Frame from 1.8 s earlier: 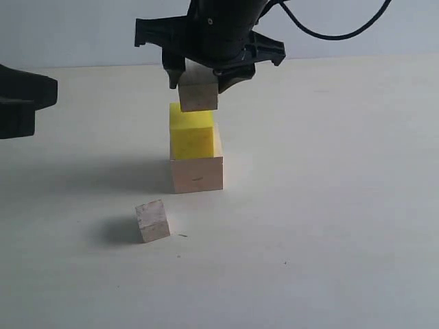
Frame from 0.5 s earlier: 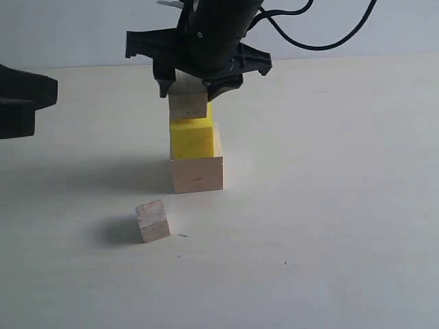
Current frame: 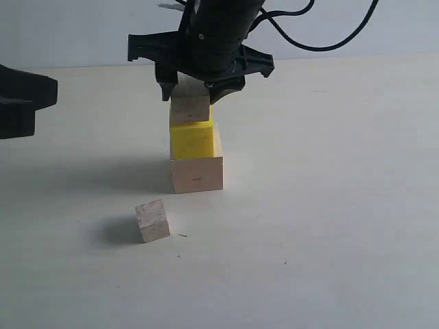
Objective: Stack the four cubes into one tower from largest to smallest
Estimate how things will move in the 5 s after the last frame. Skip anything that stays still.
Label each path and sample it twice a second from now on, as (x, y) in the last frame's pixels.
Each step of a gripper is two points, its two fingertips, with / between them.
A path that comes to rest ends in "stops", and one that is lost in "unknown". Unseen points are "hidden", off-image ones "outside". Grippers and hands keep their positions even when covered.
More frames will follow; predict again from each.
robot's left gripper: (53, 91)/(54, 91) (53, 91)/(54, 91) (53, 91)/(54, 91) (53, 91)/(54, 91) (53, 91)/(54, 91) (53, 91)/(54, 91) (53, 91)/(54, 91) (53, 91)/(53, 91) (53, 91)/(53, 91) (53, 91)/(53, 92) (46, 123)/(47, 124)
robot's right gripper: (166, 96)/(208, 100) (166, 101)/(208, 105) (166, 100)/(208, 104) (173, 97)/(214, 101) (171, 96)/(213, 100) (170, 96)/(212, 101) (170, 96)/(212, 101) (162, 98)/(209, 106) (161, 93)/(208, 100) (162, 81)/(211, 89) (220, 67)/(224, 67)

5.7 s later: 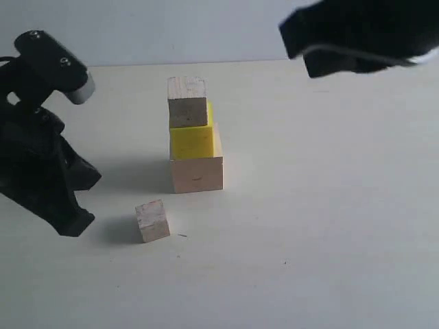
small wooden cube: (152, 221) (152, 221) (152, 221) (152, 221) (152, 221) (152, 221) (152, 221) (152, 221) (152, 221) (150, 223) (144, 227)
robot's left gripper: (91, 183)/(91, 183) (124, 221)/(124, 222) (139, 243)/(139, 243) (135, 250)/(136, 250) (143, 231)/(143, 232) (139, 204)/(146, 263) (142, 196)/(147, 259) (146, 192)/(154, 251) (138, 193)/(147, 243) (140, 196)/(150, 243) (142, 209)/(150, 239)
robot's right gripper: (306, 61)/(306, 61) outside outside outside outside outside outside outside stops

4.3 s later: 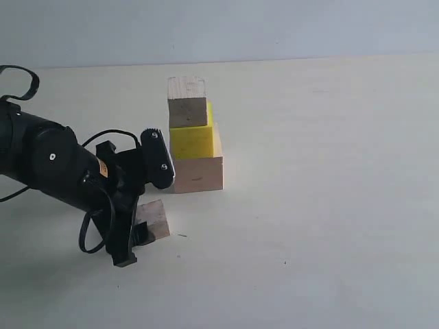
small wooden cube: (152, 221) (147, 225) (141, 230) (135, 234) (123, 185) (127, 93) (153, 70) (182, 66) (184, 69) stops
robot's left gripper: (139, 195)/(149, 242) (141, 205)/(149, 242) (139, 212)/(146, 242) (125, 224)/(128, 256) (104, 179)/(108, 213) (116, 72)/(119, 108) (148, 56)/(150, 86) (173, 59)/(175, 86) (173, 63)/(177, 89) stops

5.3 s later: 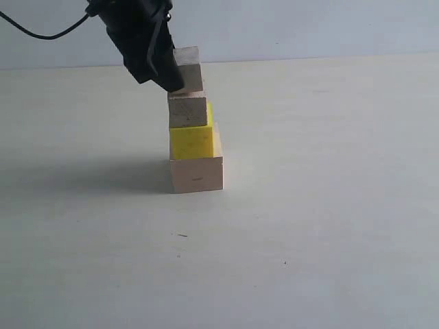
robot's left gripper: (175, 64)/(179, 90) (175, 69)/(180, 94) (173, 65)/(180, 97) (171, 48)/(178, 84) outside/(144, 8) outside outside outside outside outside outside

